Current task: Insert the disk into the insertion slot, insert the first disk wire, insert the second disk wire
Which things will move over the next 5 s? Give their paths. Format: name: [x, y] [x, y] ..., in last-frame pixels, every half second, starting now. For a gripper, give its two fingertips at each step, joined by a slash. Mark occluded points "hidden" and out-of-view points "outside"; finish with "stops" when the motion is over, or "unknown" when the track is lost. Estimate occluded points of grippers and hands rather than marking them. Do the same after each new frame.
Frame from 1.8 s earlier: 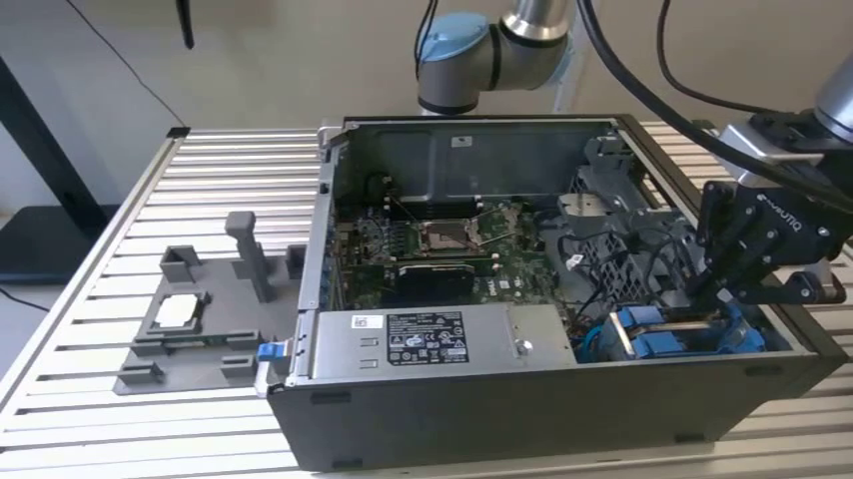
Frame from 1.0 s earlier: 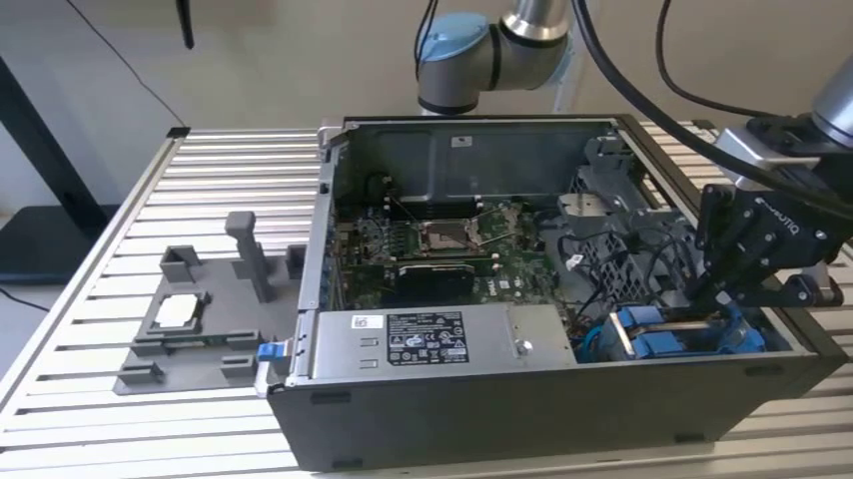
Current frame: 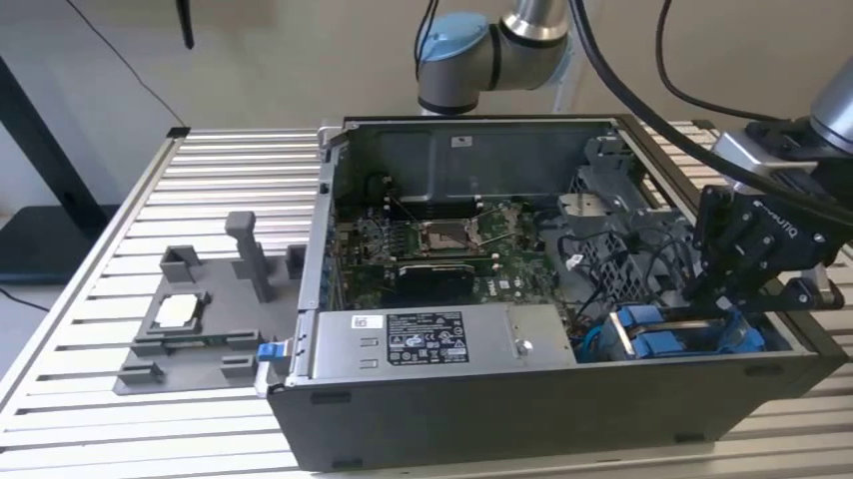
gripper: [690, 297]/[700, 312] [700, 283]/[711, 298] [711, 268]/[722, 284] [710, 262]/[722, 278] [695, 257]/[706, 272] [686, 253]/[697, 268] [679, 251]/[690, 266] [678, 250]/[688, 264] [677, 248]/[688, 263] [678, 245]/[688, 259] [677, 241]/[688, 255]

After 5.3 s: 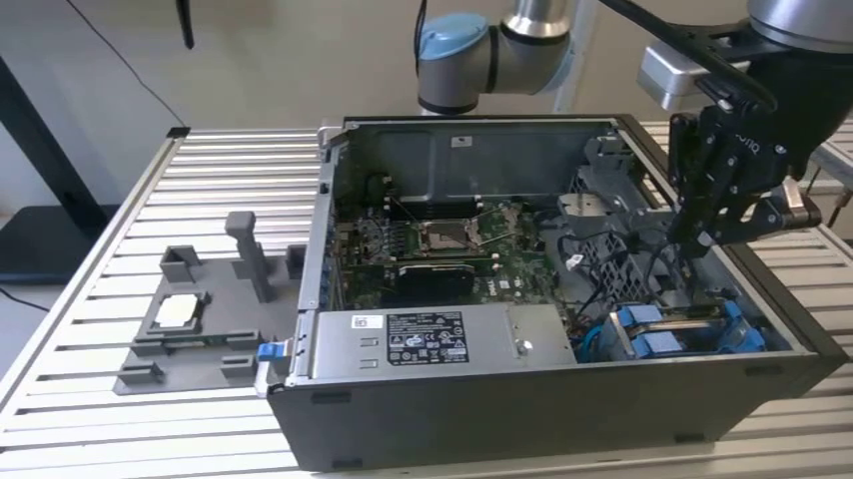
gripper: [675, 239]/[686, 253] [667, 232]/[677, 246] [660, 225]/[670, 239] [653, 220]/[663, 233] [648, 220]/[659, 233] [639, 221]/[650, 233] [627, 225]/[638, 237] [621, 229]/[631, 242] stops

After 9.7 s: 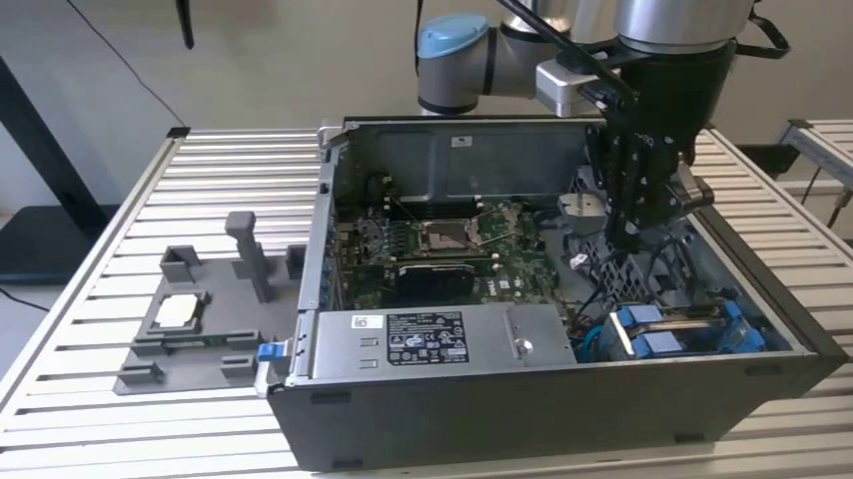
black disk cable with white tag: [593, 247] [594, 247] [593, 247] [592, 247] [593, 250] [599, 253] [606, 257] [612, 260] [615, 261] stops
gripper: [614, 237]/[622, 246] [617, 239]/[620, 243] [615, 241]/[619, 245] [614, 246]/[618, 250] [617, 254]/[621, 259] [626, 263]/[629, 268] [635, 272]/[639, 277] [644, 279]/[648, 283] [651, 281]/[655, 286] stops

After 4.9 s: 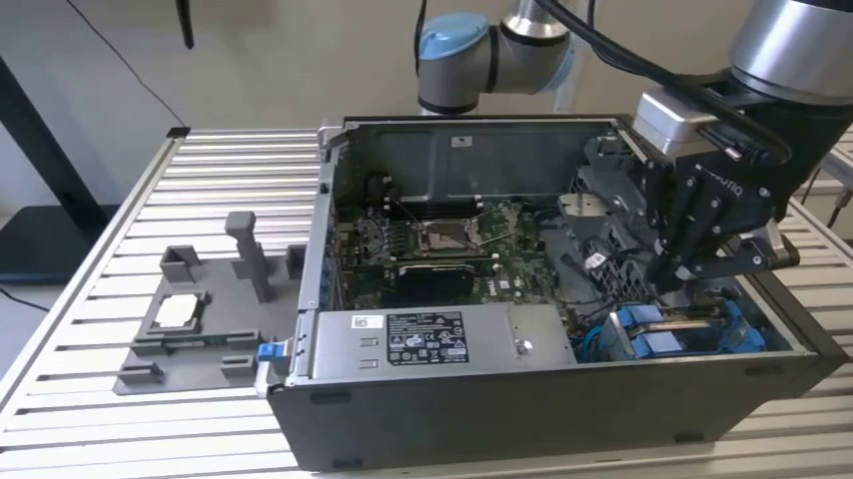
gripper: [657, 280]/[662, 285] [655, 278]/[659, 283] [655, 276]/[659, 281] [654, 275]/[658, 280] [655, 276]/[659, 281] [655, 277]/[659, 282] [658, 280]/[662, 285] [666, 284]/[669, 289] [669, 286]/[672, 292] [675, 288]/[678, 294] [677, 289]/[681, 294]

